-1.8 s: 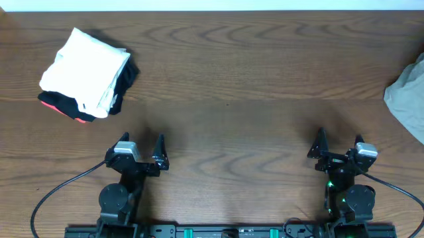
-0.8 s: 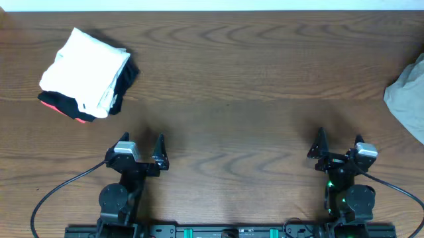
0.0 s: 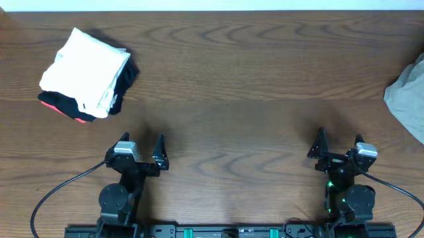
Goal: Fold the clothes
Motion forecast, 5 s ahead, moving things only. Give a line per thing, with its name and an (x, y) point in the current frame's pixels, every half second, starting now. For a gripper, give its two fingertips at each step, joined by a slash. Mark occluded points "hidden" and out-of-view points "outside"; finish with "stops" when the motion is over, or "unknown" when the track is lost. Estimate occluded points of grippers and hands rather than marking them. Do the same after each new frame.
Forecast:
khaki shorts: (411, 98) (411, 98) (411, 98) (411, 98) (411, 98) (411, 98) (411, 98) (411, 98) (382, 101) (353, 104) (315, 103)
robot's right gripper: (321, 128)/(355, 135) (321, 128)/(355, 135) (322, 128)/(356, 135) (339, 126)/(380, 133) (359, 76)/(411, 83) (395, 60)/outside (423, 67)/outside (417, 69)/outside (405, 89)/(405, 89) (334, 93)/(334, 93) (280, 105)/(287, 106)

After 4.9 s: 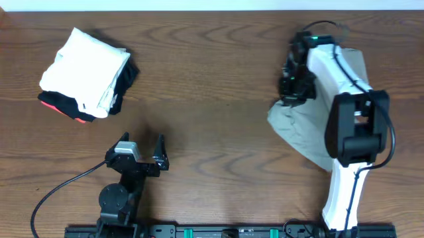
khaki shorts: (317, 104) (313, 103) (313, 103) (313, 103) (312, 102) (309, 100) (382, 34) (273, 74) (301, 74) (329, 73) (351, 73)
robot's right gripper: (284, 107)/(288, 107) (294, 75)/(326, 76) (360, 58)/(386, 71) (363, 67)/(380, 84) (347, 78)/(353, 87) (345, 73)/(345, 73) outside (321, 17)/(321, 17) (352, 16)/(352, 16) (411, 20)/(411, 20) (397, 31)/(397, 31)

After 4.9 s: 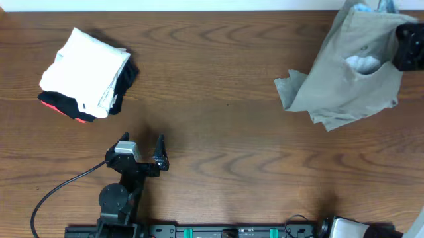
khaki shorts: (351, 73) (349, 73) (347, 73) (310, 73) (277, 80) (268, 83) (265, 83) (262, 85) (257, 94) (246, 116) (238, 135)
robot's left gripper: (129, 133)/(162, 135) (129, 133)/(162, 135) (136, 130)/(169, 137) (164, 82)/(194, 95) (224, 74)/(240, 92) (232, 74)/(246, 93) (224, 61)/(242, 80) (242, 71)/(249, 79) (233, 107)/(233, 107) (210, 152)/(211, 152) (231, 150)/(232, 150)
robot's right gripper: (398, 30)/(398, 30) (395, 31)/(395, 31) (390, 31)/(390, 31) (333, 35)/(333, 35) (284, 48)/(284, 48) (272, 55)/(272, 55) (270, 56)/(270, 56) (267, 57)/(267, 57) (267, 57)/(277, 51) (285, 49)/(305, 43) (275, 56)/(291, 52)

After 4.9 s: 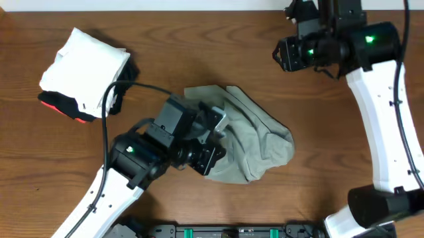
khaki shorts: (237, 134) (239, 140) (241, 146) (243, 151) (256, 150) (270, 146) (265, 140) (254, 132) (246, 127) stops
robot's left gripper: (225, 152)/(226, 152) (249, 173)/(250, 173) (258, 191)/(259, 192) (265, 164)/(266, 165) (284, 147)/(284, 147) (309, 114)/(310, 114) (291, 84)/(292, 85) (223, 37)/(226, 36) (171, 47)/(201, 41) (146, 97)/(180, 92) (143, 117)/(174, 110)
robot's right gripper: (274, 56)/(290, 52) (257, 57)/(272, 55) (215, 84)/(228, 76) (249, 78)/(264, 75) (310, 74)/(330, 79) (323, 78)/(344, 85) (323, 78)/(344, 85) (323, 81)/(343, 88) (316, 81)/(335, 86) (258, 102)/(274, 94) (232, 127)/(246, 114)

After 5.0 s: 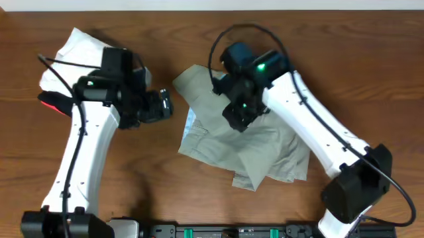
khaki shorts: (244, 127) (244, 127) (244, 127) (244, 127) (244, 127) (244, 127) (244, 127) (245, 126) (246, 124) (248, 119) (249, 112)
robot's left gripper: (143, 117)/(174, 110) (162, 139)/(188, 133) (167, 145)/(190, 140) (167, 145)/(190, 140) (173, 147)/(193, 146) (170, 146)/(189, 145) (171, 145)/(189, 144) (179, 147)/(189, 147) (185, 148)/(194, 149) stops
robot's right gripper: (232, 127)/(246, 114) (228, 146)/(241, 132) (230, 149)/(243, 135) (234, 154)/(246, 141) (233, 154)/(246, 140) (232, 155)/(246, 139) (234, 155)/(246, 142) (241, 142)/(241, 142) (245, 121)/(245, 121) (267, 86)/(267, 86) (289, 49)/(289, 49)

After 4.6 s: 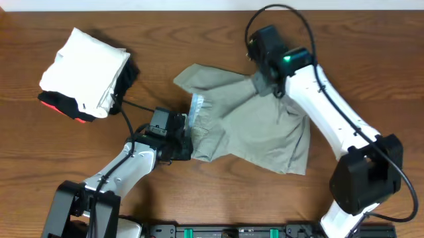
khaki shorts: (249, 118) (250, 111) (250, 104) (250, 98) (250, 98) (250, 98) (250, 98) (250, 98) (251, 98) (252, 97) (258, 96)
robot's right gripper: (270, 77)/(270, 77) (293, 46)/(293, 46) (305, 38)/(312, 37) (300, 37)/(321, 34) (243, 79)/(260, 75) (241, 95)/(258, 89) (243, 96)/(259, 91) (248, 101)/(262, 97) (262, 97)/(262, 97) (306, 72)/(306, 72) (374, 70)/(384, 73)

